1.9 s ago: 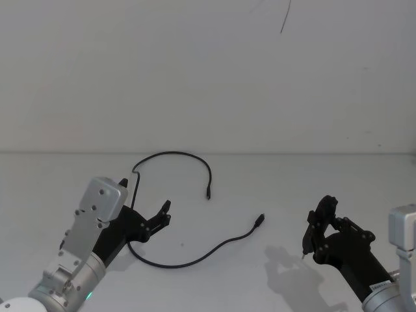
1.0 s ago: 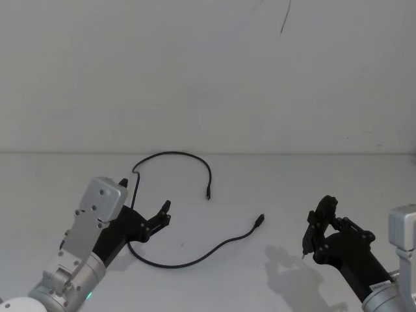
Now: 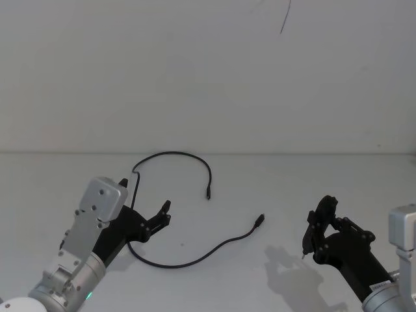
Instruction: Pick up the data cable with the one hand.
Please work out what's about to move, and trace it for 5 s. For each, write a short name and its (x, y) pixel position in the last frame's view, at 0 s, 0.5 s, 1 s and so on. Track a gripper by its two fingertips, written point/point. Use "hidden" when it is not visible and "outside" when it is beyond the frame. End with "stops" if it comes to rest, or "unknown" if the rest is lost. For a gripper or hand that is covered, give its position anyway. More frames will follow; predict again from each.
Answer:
robot's left gripper: (128, 180)/(168, 202) (137, 181)/(175, 205) (150, 179)/(182, 205) (157, 188)/(184, 213) (164, 194)/(187, 221) (180, 197)/(198, 227) (184, 197)/(203, 227) (187, 195)/(210, 221) (191, 195)/(213, 222) (206, 199)/(224, 231) (211, 206)/(229, 237)

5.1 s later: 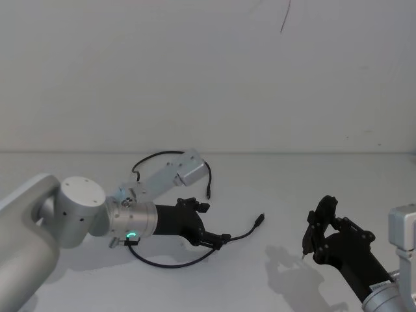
black data cable: (182, 211) (182, 211) (182, 211) (182, 211) (179, 209) (176, 207) (178, 206) (176, 203) (159, 201) (147, 209) (147, 221)
black tester pen: (319, 224) (319, 224) (319, 224) (319, 224) (319, 224) (319, 224) (317, 217) (319, 204) (321, 197) (314, 194) (292, 201)
robot's left gripper: (211, 207)/(229, 238) (215, 213)/(235, 242) (216, 217)/(236, 245) (217, 221)/(234, 245) (221, 227)/(229, 238) (222, 232)/(224, 234) (227, 230)/(228, 232) (222, 222)/(222, 224) (189, 220)/(189, 223) (167, 236)/(167, 239) (172, 258)/(172, 261)
robot's right gripper: (313, 216)/(325, 213) (313, 216)/(325, 213) (313, 216)/(325, 213) (313, 216)/(325, 213) (313, 216)/(325, 213) (313, 216)/(325, 213) (311, 210)/(323, 207) (314, 196)/(325, 193) (318, 188)/(329, 185) (312, 182)/(322, 180) (284, 191)/(294, 188)

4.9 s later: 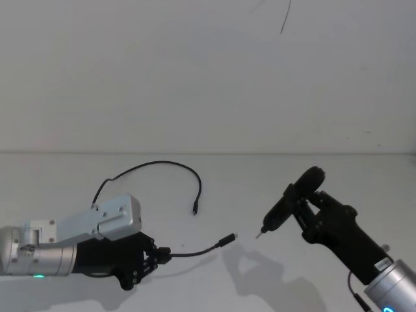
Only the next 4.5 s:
black data cable: (147, 220) (149, 224) (152, 228) stops
black tester pen: (293, 200) (287, 205) (280, 210) (283, 214) (286, 216) (285, 214) (283, 215) (280, 216) stops
robot's left gripper: (170, 254)/(171, 257) (175, 266)/(175, 269) (177, 270)/(177, 274) stops
robot's right gripper: (290, 189)/(300, 186) (271, 199)/(280, 195) (270, 202)/(280, 197) (278, 204)/(287, 200) (281, 206)/(291, 202) (281, 205)/(290, 201) (279, 206)/(289, 202) (276, 207)/(285, 203) stops

